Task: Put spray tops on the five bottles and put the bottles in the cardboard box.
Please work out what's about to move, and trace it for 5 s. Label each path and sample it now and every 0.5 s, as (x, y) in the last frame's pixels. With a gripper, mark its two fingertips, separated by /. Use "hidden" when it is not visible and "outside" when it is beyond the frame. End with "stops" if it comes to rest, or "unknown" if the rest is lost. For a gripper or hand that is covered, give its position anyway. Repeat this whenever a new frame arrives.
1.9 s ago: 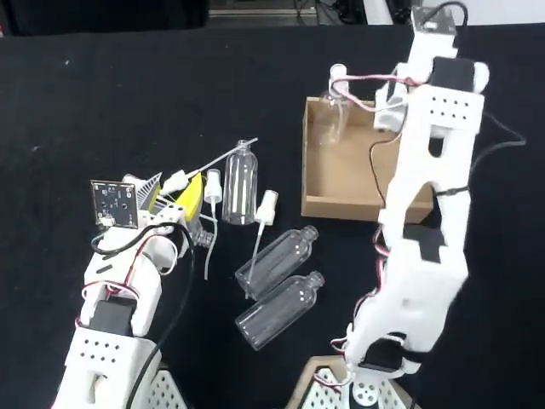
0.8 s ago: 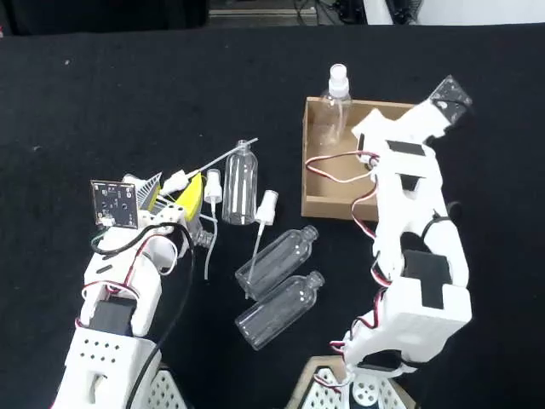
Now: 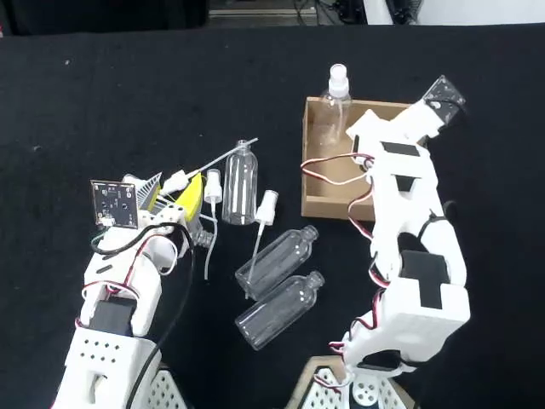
left gripper: (161, 173)/(200, 173) (161, 173)/(200, 173) (161, 173)/(200, 173) (161, 173)/(200, 173) (148, 172)/(186, 169) (120, 170)/(157, 160) (107, 167)/(144, 155) (85, 184)/(120, 175) (36, 220)/(69, 209) (29, 231)/(62, 219) (30, 233)/(63, 221)
right gripper: (376, 148)/(402, 170) (371, 149)/(397, 171) (366, 149)/(392, 172) (361, 150)/(387, 172) (362, 172)/(389, 187) (316, 198)/(347, 197) (281, 217)/(315, 206) (248, 228)/(280, 213) (194, 234)/(224, 213) (166, 235)/(191, 212) (163, 241)/(185, 217)

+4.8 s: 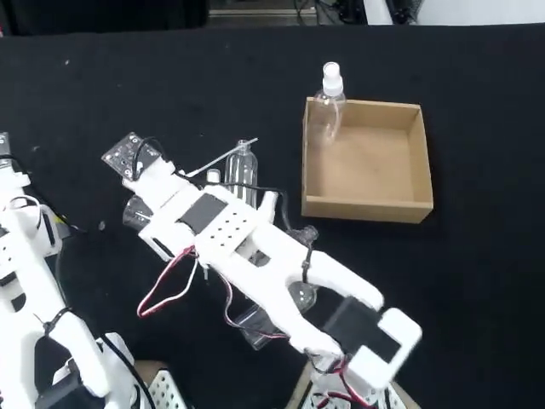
clear plastic bottle: (167, 224) (163, 230) (174, 247) (238, 266) (367, 258) (450, 280) (461, 279) (457, 281) (453, 285) (432, 281) (426, 280)
left gripper: (30, 232)/(63, 220) (30, 234)/(64, 222) (32, 236)/(65, 225) (42, 236)/(77, 228) (86, 233)/(122, 230) (138, 240)/(175, 242) (151, 240)/(188, 245) stops
right gripper: (163, 238)/(187, 213) (163, 245)/(182, 222) (175, 261)/(190, 237) (236, 281)/(253, 256) (363, 273)/(384, 250) (443, 295)/(467, 276) (453, 294)/(478, 276) (446, 293)/(473, 280) (440, 295)/(469, 288) (418, 285)/(447, 287) (412, 281)/(441, 288)

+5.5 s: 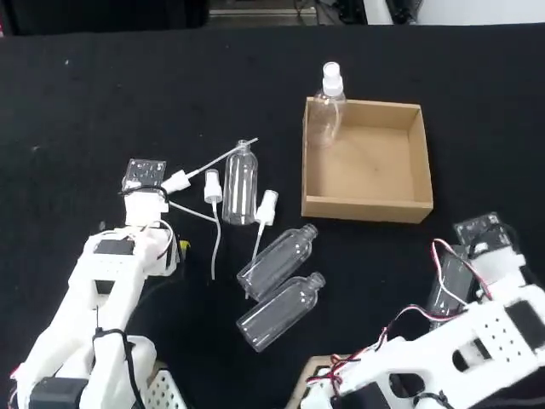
clear plastic bottle: (450, 288) (445, 291) (412, 269) (423, 282) (439, 293) (437, 295) (436, 297) (434, 298) (437, 293) stops
right gripper: (435, 288)/(464, 297) (431, 291)/(458, 302) (402, 264)/(426, 279) (414, 276)/(439, 292) (436, 307)/(446, 281) (437, 309)/(445, 282) (437, 311)/(444, 283) (438, 314)/(443, 285) (431, 306)/(451, 285) (428, 304)/(453, 285) (427, 302)/(452, 284)

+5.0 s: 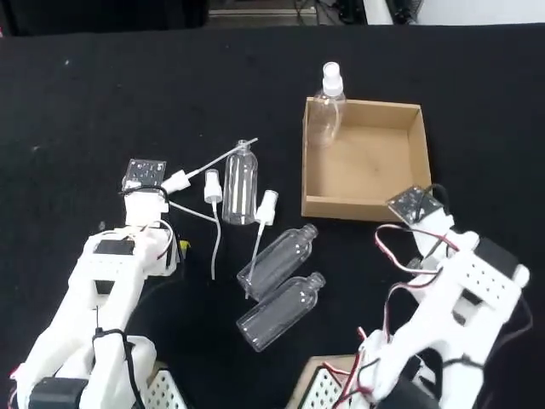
clear plastic bottle: (438, 291) (441, 291) (471, 295) (500, 276) (495, 265) (493, 267) (489, 271) (490, 272) (493, 268) (500, 258) (501, 214)
right gripper: (427, 302)/(452, 284) (431, 303)/(456, 285) (461, 305)/(485, 287) (489, 286)/(514, 268) (484, 275)/(509, 256) (482, 277)/(506, 258) (478, 281)/(503, 262) (479, 282)/(503, 263) (482, 278)/(507, 260) (488, 266)/(515, 251) (487, 216)/(517, 215)

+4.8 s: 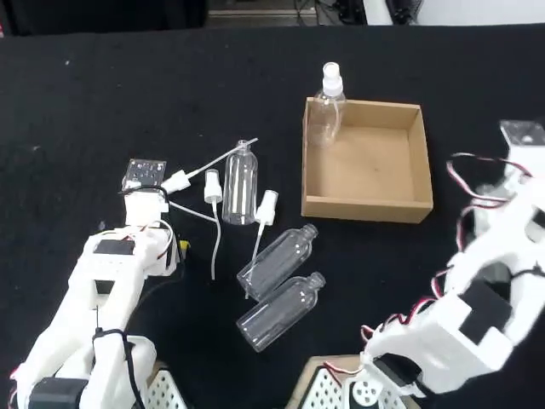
clear plastic bottle: (496, 233) (510, 184) hidden hidden hidden hidden hidden hidden hidden hidden hidden
right gripper: (481, 236)/(512, 230) (496, 186)/(525, 192) (483, 207)/(509, 221) (479, 235)/(503, 252) (473, 252)/(497, 270) (473, 258)/(496, 276) (470, 262)/(493, 281) (467, 266)/(490, 286) (468, 266)/(490, 287) (472, 262)/(494, 284) (485, 252)/(508, 274)

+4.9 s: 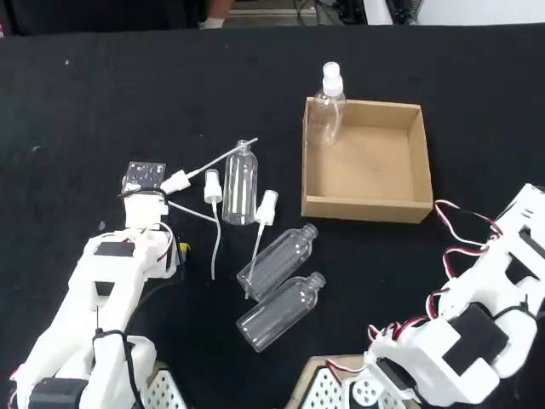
right gripper: (485, 252)/(508, 274) (483, 253)/(506, 275) (480, 253)/(503, 275) (481, 252)/(504, 273) (477, 252)/(500, 273) (475, 252)/(498, 273) (474, 252)/(497, 273) (479, 250)/(503, 270) (488, 239)/(515, 256) (487, 234)/(516, 246) (482, 232)/(514, 236)

